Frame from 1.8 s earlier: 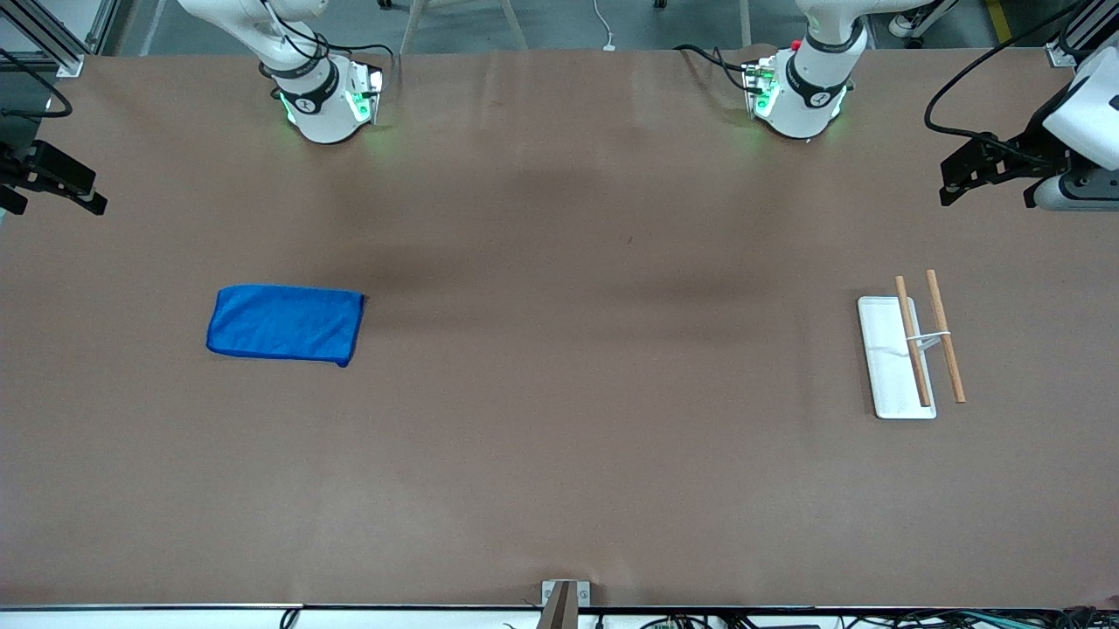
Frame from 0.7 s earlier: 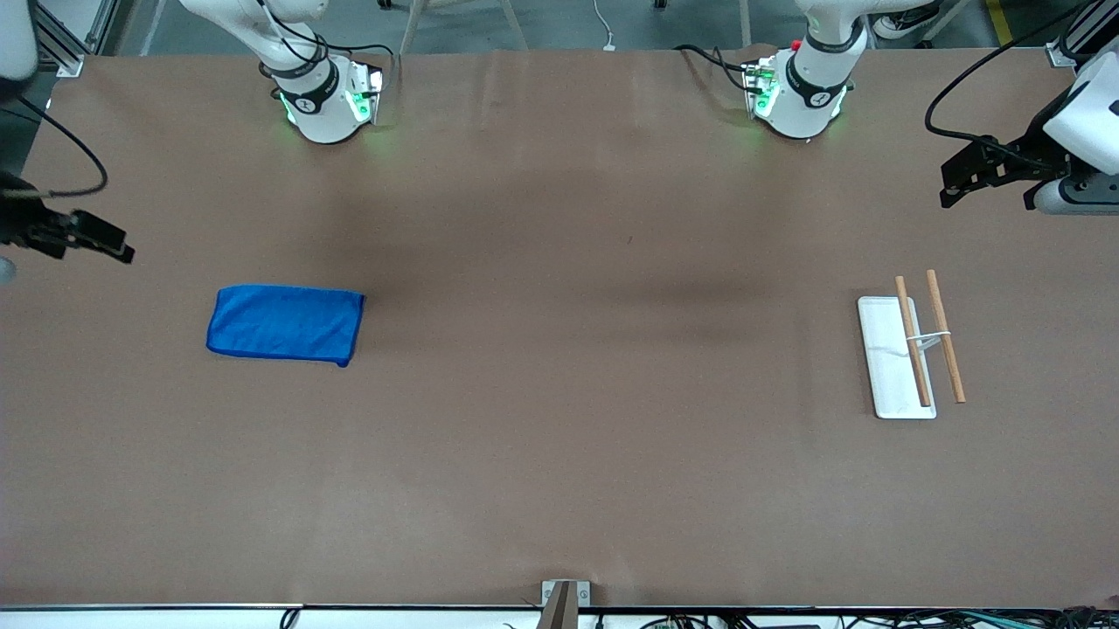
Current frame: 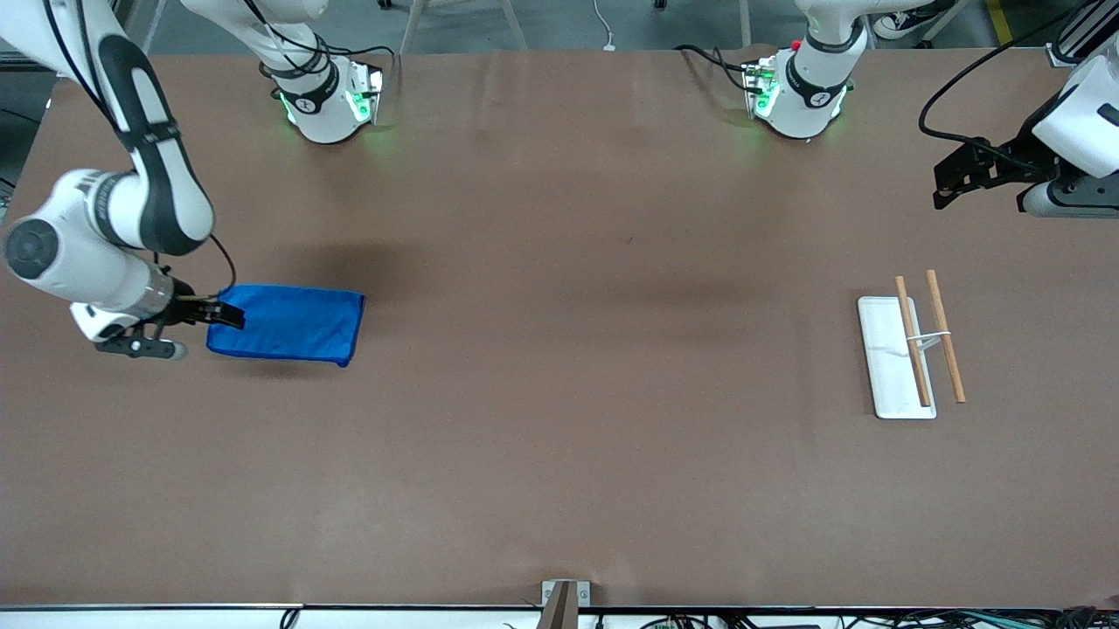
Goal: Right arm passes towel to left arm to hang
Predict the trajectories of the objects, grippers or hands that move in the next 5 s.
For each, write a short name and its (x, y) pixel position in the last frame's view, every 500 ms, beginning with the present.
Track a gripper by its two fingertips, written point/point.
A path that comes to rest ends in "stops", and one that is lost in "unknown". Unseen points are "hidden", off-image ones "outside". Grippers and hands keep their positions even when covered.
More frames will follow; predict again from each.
blue towel: (287, 323) (287, 323) (287, 323) (287, 323) (290, 322) (292, 323) (323, 323) (381, 310) (489, 268) (552, 244) (572, 235)
robot's left gripper: (937, 202)/(1013, 205) (937, 203)/(1013, 205) (937, 203)/(1013, 205) (936, 203)/(1012, 206) (935, 204)/(1012, 207) (936, 204)/(1012, 207) (935, 204)/(1012, 207) (891, 208)/(962, 217) (774, 191)/(817, 222) (715, 218)/(717, 252) (667, 249)/(645, 276)
robot's right gripper: (191, 318)/(236, 322) (218, 327)/(258, 330) (231, 324)/(270, 326) (251, 322)/(287, 322) (271, 318)/(281, 318) (268, 316)/(274, 316) (282, 315)/(288, 315) (375, 302)/(382, 302) (483, 247)/(487, 246) (562, 232)/(565, 230) (601, 207)/(602, 206)

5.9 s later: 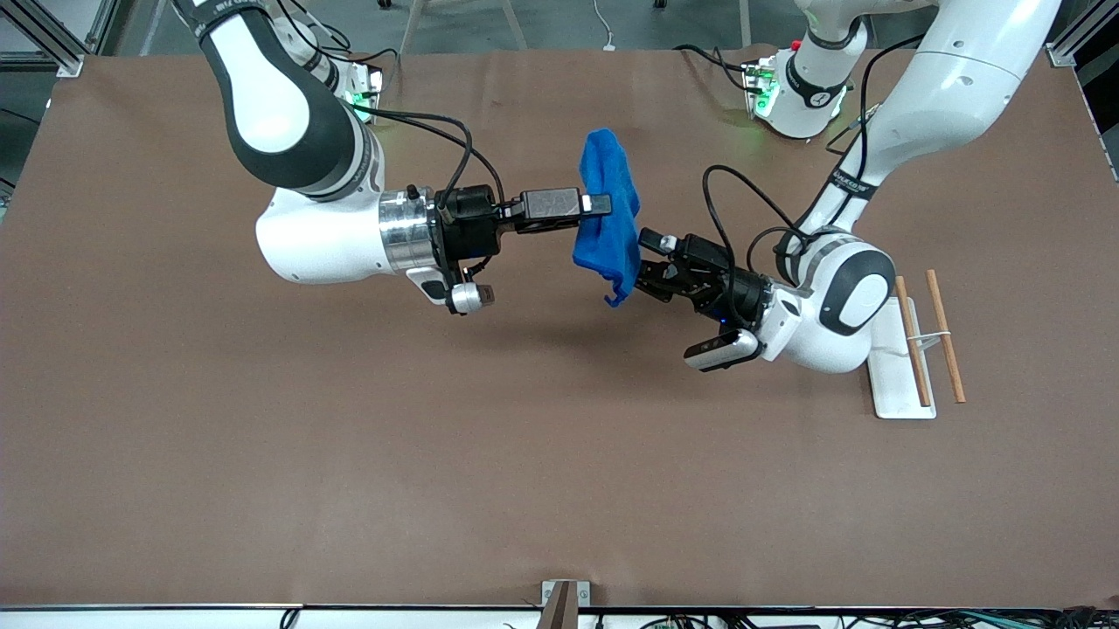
blue towel: (608, 218) (617, 226) (621, 250) (675, 302) (725, 316) (751, 320) (803, 335) (853, 340) (890, 331) (920, 333) (938, 331)
robot's left gripper: (640, 233)/(614, 253) (640, 247)/(631, 253) (665, 260)/(664, 261) (679, 266)/(679, 267) (722, 281)/(722, 281) (766, 301)/(767, 301) (826, 320)/(827, 320) (874, 323)/(876, 322) (934, 321)/(935, 321) (972, 319)/(973, 318) (1001, 313)/(1003, 313)
robot's right gripper: (617, 202)/(618, 200) (617, 203)/(619, 201) (598, 223)/(602, 217) (499, 293)/(524, 281) (304, 337)/(338, 336) (112, 307)/(165, 312) (24, 234)/(88, 242) (10, 216)/(77, 225) (15, 213)/(84, 220) (20, 215)/(89, 222) (31, 219)/(100, 224)

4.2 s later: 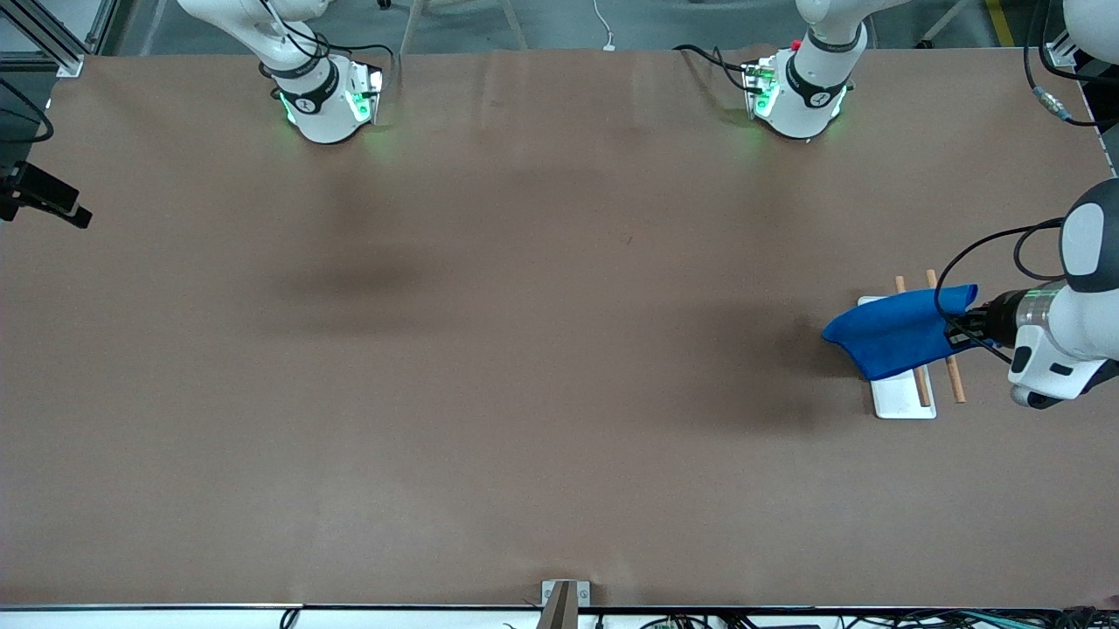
blue towel: (899, 330) (928, 333) (944, 330) (944, 332) (949, 332) (931, 332) (913, 332) stops
robot's left gripper: (948, 321)/(950, 320) (978, 317)/(980, 317) (1008, 312)/(1010, 312) (1009, 317)/(1011, 317) (1022, 326)/(1025, 325) (1021, 328)/(1034, 328) (1016, 332)/(1072, 331) (1019, 328)/(1091, 332) (1002, 297)/(1085, 306) (980, 261)/(1061, 272) (947, 207)/(1023, 213)

